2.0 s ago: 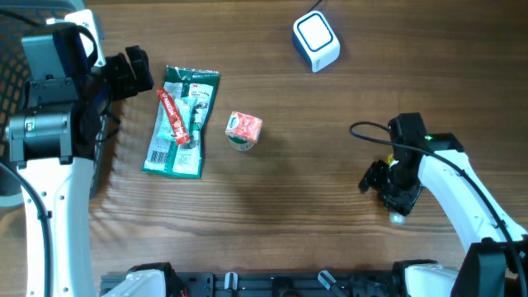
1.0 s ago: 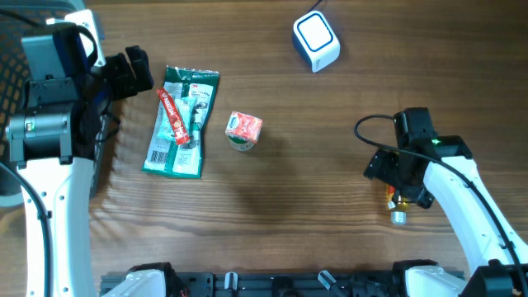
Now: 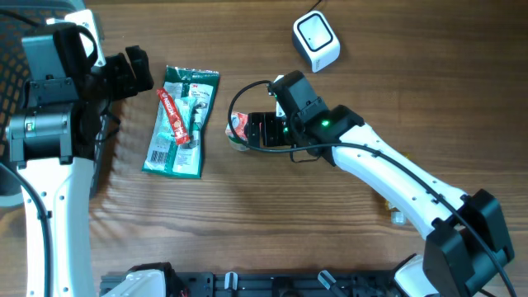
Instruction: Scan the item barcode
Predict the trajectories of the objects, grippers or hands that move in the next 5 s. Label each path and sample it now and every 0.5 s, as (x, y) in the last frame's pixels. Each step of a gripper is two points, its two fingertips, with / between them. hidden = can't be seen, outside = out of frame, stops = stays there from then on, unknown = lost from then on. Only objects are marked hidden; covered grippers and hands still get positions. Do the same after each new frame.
small pink tissue pack: (244, 126) (244, 126) (244, 126) (244, 126) (244, 127) (241, 129) (261, 135) (280, 141) (287, 145) (294, 149) (295, 149)
robot's right gripper: (246, 130)/(283, 128) (249, 135)/(286, 133) (251, 138)/(288, 136) (261, 99)/(298, 101) (248, 118)/(264, 117) (250, 122)/(255, 121) (275, 128)/(275, 128) (295, 142)/(296, 142) (309, 147)/(310, 148) (306, 145)/(326, 148) (287, 135)/(314, 134)

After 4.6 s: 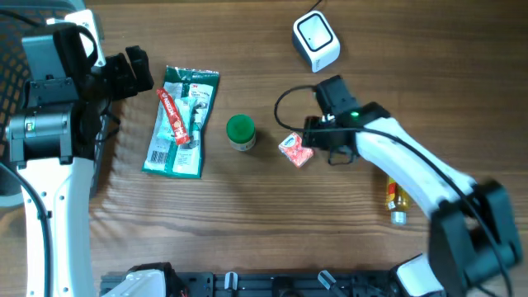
robot's right gripper: (305, 137)/(330, 141) (282, 138)/(309, 135) (273, 138)/(314, 133) (274, 140)/(315, 134) (275, 151)/(308, 146) (275, 153)/(308, 148) (275, 153)/(308, 148) (275, 153)/(308, 148) (275, 153)/(309, 148) (275, 154)/(308, 147) (283, 152)/(299, 146)

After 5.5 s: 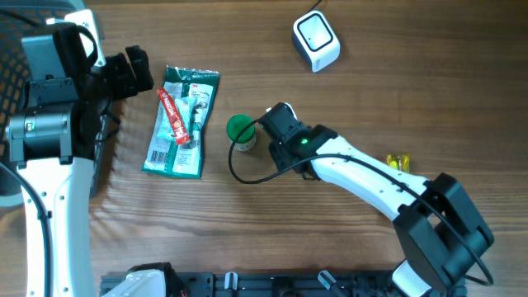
small pink tissue pack: hidden hidden hidden hidden hidden (310, 144) (301, 144) (285, 144) (282, 147) (285, 153) (289, 152)
robot's right gripper: (282, 150)/(296, 143) (286, 153)/(294, 148) (292, 153)/(301, 149) (293, 157)/(305, 151) (299, 153)/(300, 152) (303, 142)/(304, 142) (296, 140)/(297, 140) (285, 139)/(285, 140) (282, 141)/(282, 141) (285, 147)/(286, 148) (290, 146)/(290, 147)

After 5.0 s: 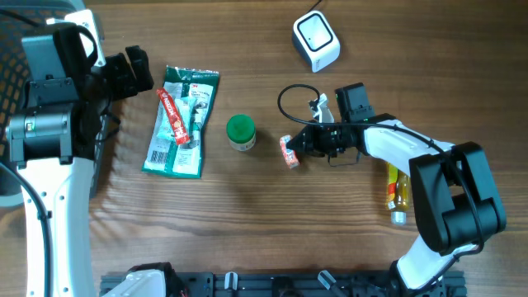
small pink tissue pack: (289, 152) (290, 151) (290, 150) (290, 148) hidden hidden hidden (337, 144) (346, 151) stops
robot's right gripper: (290, 146)/(290, 147) (289, 144)/(297, 147) (290, 134)/(316, 143) (297, 133)/(332, 135) (284, 140)/(325, 137) (283, 143)/(319, 140) (287, 149)/(295, 147) (337, 139)/(342, 140) (345, 148)/(352, 149) (344, 151)/(352, 152) (341, 152)/(355, 153)

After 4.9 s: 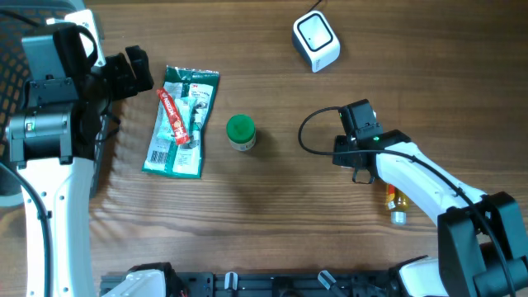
robot's right gripper: (342, 152)/(355, 153) (332, 151)/(364, 155) (329, 152)/(367, 156) (318, 109)/(358, 112) (308, 116)/(346, 122) (308, 118)/(346, 124) (308, 118)/(346, 124) (308, 118)/(346, 124) (308, 118)/(346, 124) (286, 116)/(323, 124) (269, 102)/(315, 110)

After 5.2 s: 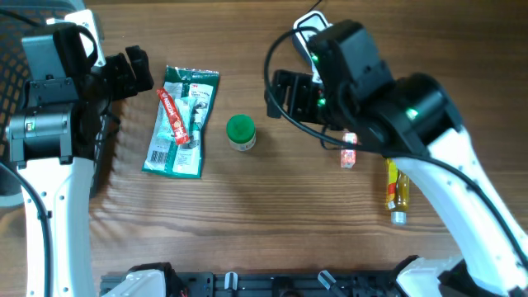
small jar with green lid: (241, 133) (241, 133) (242, 133) (244, 132) (251, 133) (267, 136) (275, 137) stops
robot's right gripper: (265, 93)/(313, 101) (232, 113)/(277, 109) (221, 111)/(265, 104) (220, 132)/(258, 125) (233, 132)/(263, 128) (251, 139)/(278, 136) (262, 146)/(291, 138) (255, 144)/(292, 134) (254, 142)/(291, 133) (259, 135)/(296, 131) (262, 136)/(292, 134)

